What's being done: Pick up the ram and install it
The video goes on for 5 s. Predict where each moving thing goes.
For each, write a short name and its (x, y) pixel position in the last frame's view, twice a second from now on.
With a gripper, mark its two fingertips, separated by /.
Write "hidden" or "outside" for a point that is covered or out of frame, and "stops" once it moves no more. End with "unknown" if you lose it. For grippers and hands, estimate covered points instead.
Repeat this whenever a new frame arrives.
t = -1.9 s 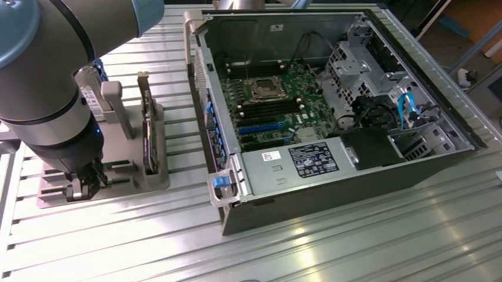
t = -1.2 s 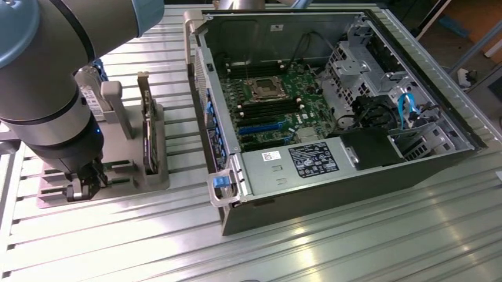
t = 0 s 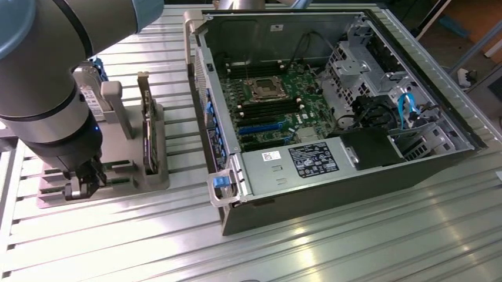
green RAM stick: (85, 187) (84, 186) (83, 185) (81, 184) (80, 183) (79, 181) (77, 180) (76, 177) (74, 175) (72, 174) (69, 172)
black two-finger gripper: (101, 185)/(101, 182) (100, 184)/(100, 181) (99, 183)/(99, 180) (98, 182)/(98, 178) (97, 180)/(97, 177) (96, 179)/(96, 176) (95, 177)/(95, 174) (93, 175)/(93, 172) (91, 173)/(91, 170) (89, 171)/(89, 168) (87, 169)/(87, 166)

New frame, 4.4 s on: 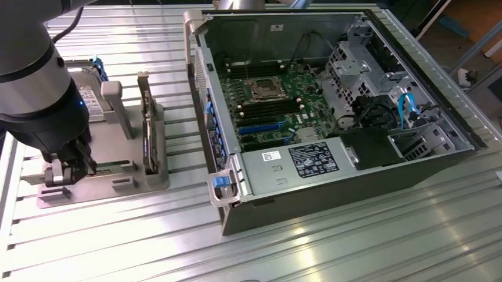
green RAM stick: (72, 174) (70, 172) (68, 170) (65, 168) (63, 166) (60, 164) (57, 161) (55, 159) (51, 155) (48, 151) (44, 147)
black two-finger gripper: (89, 172)/(89, 168) (88, 170)/(88, 167) (86, 168)/(86, 165) (84, 166)/(84, 163) (82, 164)/(82, 161) (79, 161)/(79, 158) (77, 158)/(77, 155) (74, 156)/(74, 153) (70, 152)/(70, 149) (66, 149)/(66, 145) (62, 145)/(62, 142)

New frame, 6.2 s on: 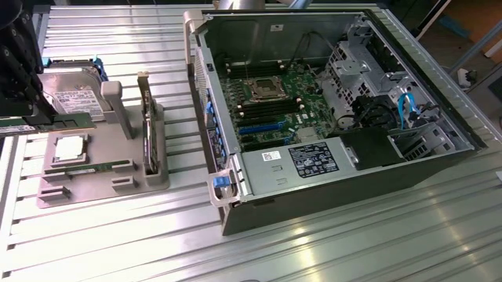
green RAM stick: (27, 126) (53, 123) (64, 121) (73, 120) (83, 119) (93, 117) (102, 116) (112, 115) (124, 114) (136, 113) (148, 111)
black two-finger gripper: (42, 124)/(42, 120) (69, 120)/(70, 116) (83, 118)/(83, 114) (93, 117)/(93, 113) (102, 115)/(102, 112) (112, 114)/(112, 110) (122, 113)/(122, 109) (133, 112)/(133, 108) (144, 111)/(144, 107) (156, 109)/(156, 105) (167, 108)/(167, 104)

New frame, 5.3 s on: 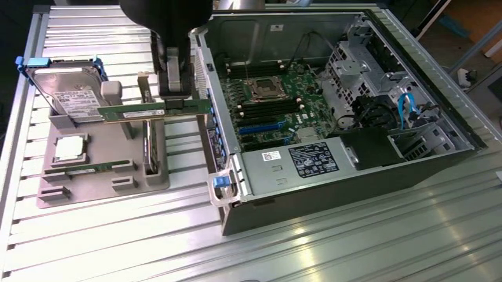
green RAM stick: (155, 110) (163, 110) (177, 108) (189, 106) (200, 105) (210, 104) (223, 103) (235, 101) (246, 100) (258, 99) (269, 98)
black two-finger gripper: (174, 107)/(174, 103) (183, 107)/(183, 103) (196, 105)/(195, 101) (208, 103)/(207, 99) (220, 102)/(220, 98) (230, 101)/(229, 97) (242, 100)/(241, 96) (254, 98)/(253, 94) (265, 97)/(265, 93) (275, 96)/(275, 92) (286, 94)/(285, 91)

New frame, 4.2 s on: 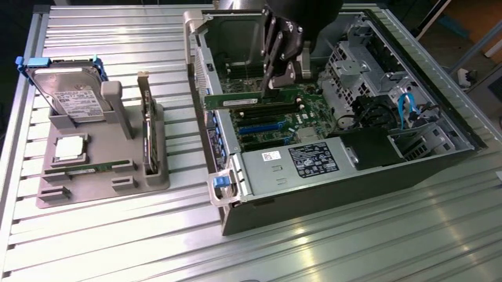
green RAM stick: (251, 99) (262, 98) (273, 97) (284, 96) (291, 95) (299, 94) (306, 93) stops
black two-finger gripper: (269, 96)/(268, 92) (280, 95)/(279, 91) (290, 94)/(290, 90) (301, 92)/(300, 89) (308, 92)/(307, 88) (315, 91)/(314, 88) (322, 90)/(321, 87) stops

